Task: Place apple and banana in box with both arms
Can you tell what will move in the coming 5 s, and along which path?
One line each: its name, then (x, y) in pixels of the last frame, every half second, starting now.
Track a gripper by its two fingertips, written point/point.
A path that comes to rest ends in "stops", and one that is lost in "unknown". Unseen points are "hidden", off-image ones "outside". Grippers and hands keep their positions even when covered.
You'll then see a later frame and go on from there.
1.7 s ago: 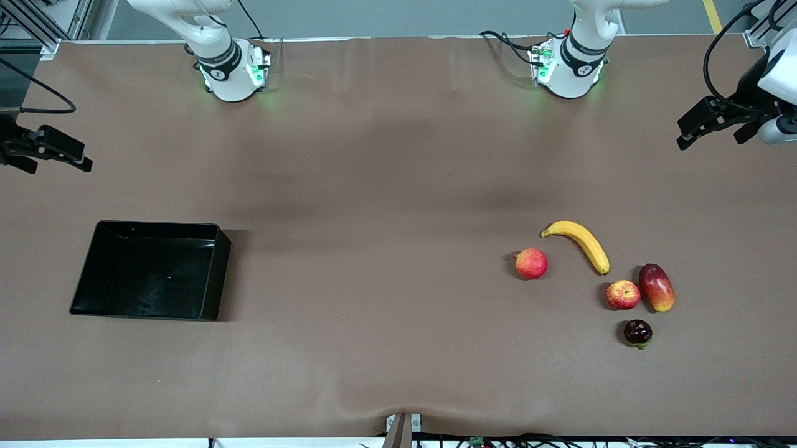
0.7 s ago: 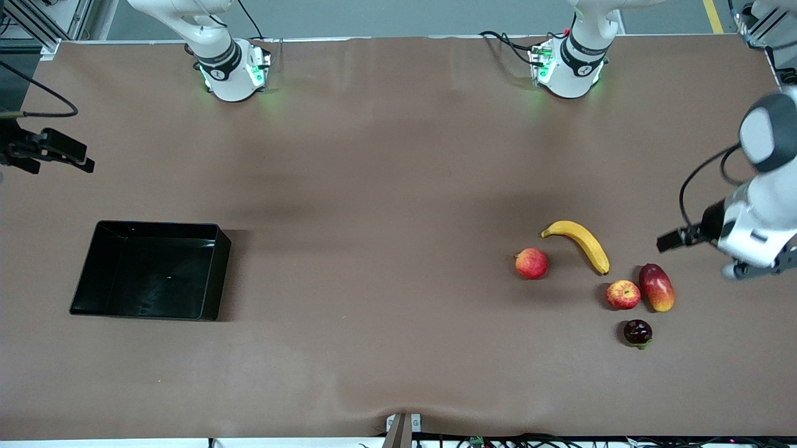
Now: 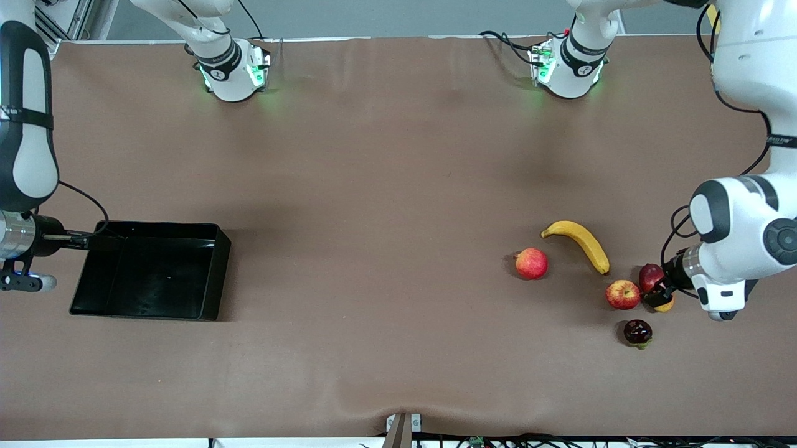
black box: (151, 270) (151, 270) (151, 270) (150, 270) (152, 269) (179, 266) (257, 260) (341, 245) (402, 232) (424, 230) (436, 231)
red-yellow apple: (623, 295) (622, 295) (622, 295) (620, 294) (605, 286) (565, 263) (519, 241) (491, 228) (481, 224) (474, 226) (468, 227)
robot's left gripper: (646, 296)/(665, 269) (636, 308)/(649, 279) (618, 312)/(631, 284) (615, 311)/(626, 289) (598, 301)/(614, 280) (555, 277)/(577, 258) (500, 254)/(522, 235) (476, 237)/(499, 217) (468, 236)/(492, 217) (465, 235)/(487, 217) (462, 233)/(483, 216)
robot's right gripper: (77, 239)/(116, 244) (38, 249)/(75, 250) (63, 260)/(94, 261) (86, 264)/(109, 264) (102, 266)/(103, 266) (124, 266)/(125, 266) (193, 271)/(194, 271) (287, 255)/(287, 255) (334, 252)/(335, 251) (365, 230)/(366, 229) (364, 229)/(375, 228)

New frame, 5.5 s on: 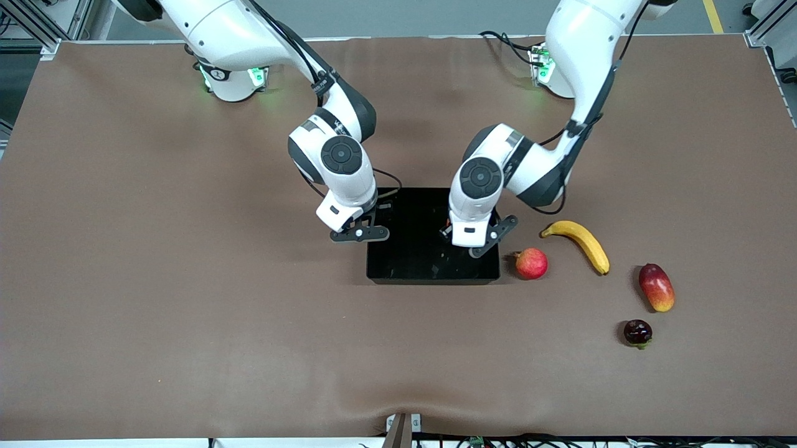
yellow banana: (582, 244) (582, 244) (582, 244) (582, 244) (582, 244) (582, 244) (582, 240) (569, 228) (513, 222) (459, 230) (437, 236)
robot's left gripper: (452, 234)/(471, 217) (451, 237)/(469, 221) (450, 248)/(475, 225) (520, 254)/(548, 229) (583, 257)/(608, 232) (580, 254)/(600, 231) (580, 247)/(589, 236) (574, 226)/(585, 217) (514, 222)/(527, 215) (454, 233)/(467, 227) (432, 229)/(445, 225)
robot's right gripper: (350, 224)/(384, 222) (327, 232)/(364, 231) (247, 231)/(289, 235) (126, 197)/(174, 201) (46, 164)/(94, 167) (35, 132)/(84, 134) (33, 135)/(83, 138) (33, 150)/(82, 153) (30, 151)/(79, 155) stops

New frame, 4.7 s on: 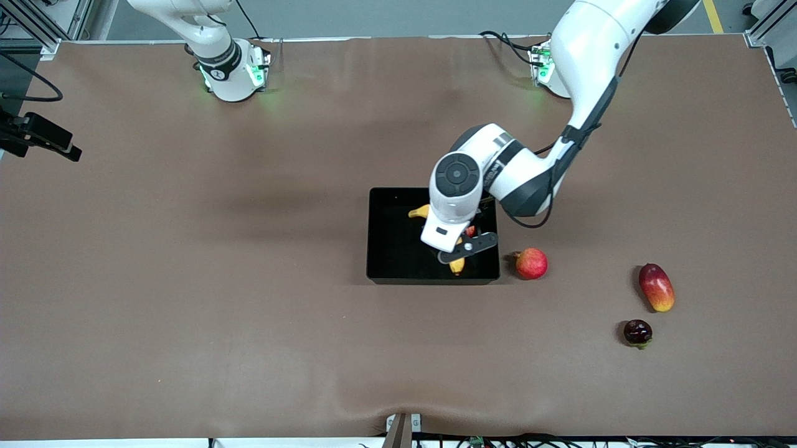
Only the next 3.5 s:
yellow banana: (445, 234) (430, 237) (416, 240) stops
robot's left gripper: (444, 235)/(457, 229) (423, 231)/(436, 227) (413, 238)/(425, 235) (407, 248)/(433, 241) (471, 270)/(508, 254) (581, 257)/(627, 241) (655, 215)/(710, 204) (686, 154)/(742, 148)

